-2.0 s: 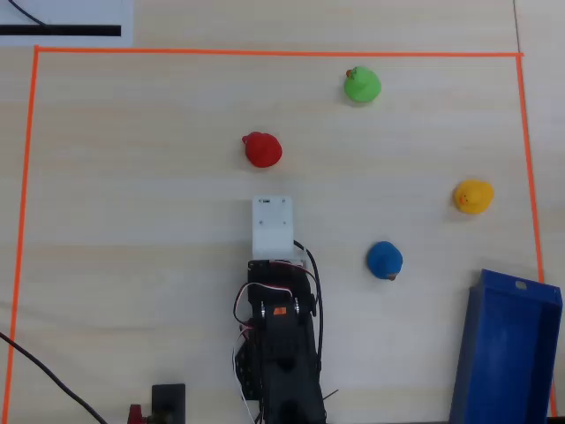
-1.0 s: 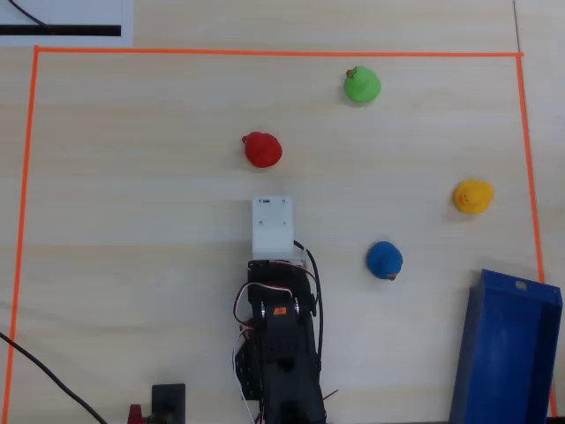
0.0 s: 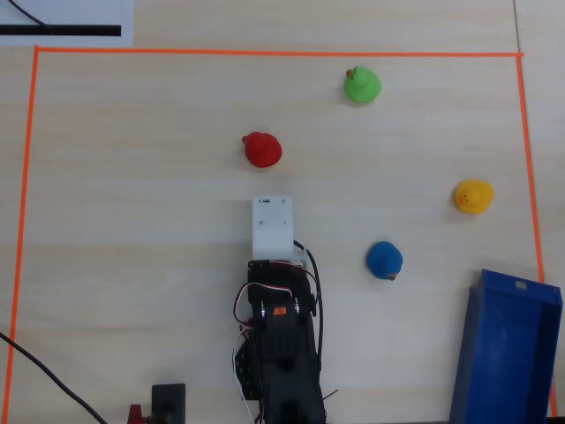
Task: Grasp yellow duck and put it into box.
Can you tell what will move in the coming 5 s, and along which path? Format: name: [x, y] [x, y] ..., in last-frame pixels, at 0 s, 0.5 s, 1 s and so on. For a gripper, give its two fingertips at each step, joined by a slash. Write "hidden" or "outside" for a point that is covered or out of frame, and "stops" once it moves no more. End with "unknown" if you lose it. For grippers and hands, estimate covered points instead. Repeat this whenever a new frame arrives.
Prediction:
yellow rubber duck: [474, 196] [474, 196] hidden hidden hidden [474, 196] [474, 196] hidden [487, 199] [491, 199] [506, 187]
gripper: [274, 264]/[274, 264] [274, 264]/[274, 264] [276, 263]/[276, 263] [303, 196]/[303, 196] [421, 153]/[421, 153] [496, 209]/[492, 183] [469, 214]/[462, 180] [480, 201]/[472, 167] [479, 213]/[473, 180] [480, 213]/[478, 205] [503, 187]/[502, 179]

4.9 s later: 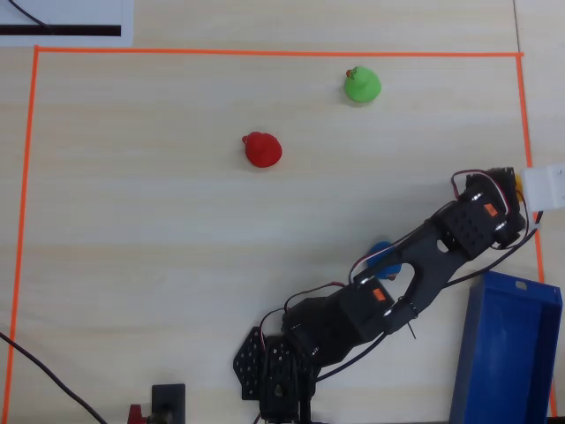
yellow rubber duck: [506, 187] hidden hidden hidden hidden [495, 343] stops
gripper: [501, 193]/[500, 186] [515, 269]/[516, 261] [496, 362]/[499, 355] [486, 363]/[496, 338] [531, 359]/[553, 331] [528, 247]/[533, 236] [339, 203]/[339, 203] [289, 259]/[289, 259] [279, 262]/[279, 262] stops

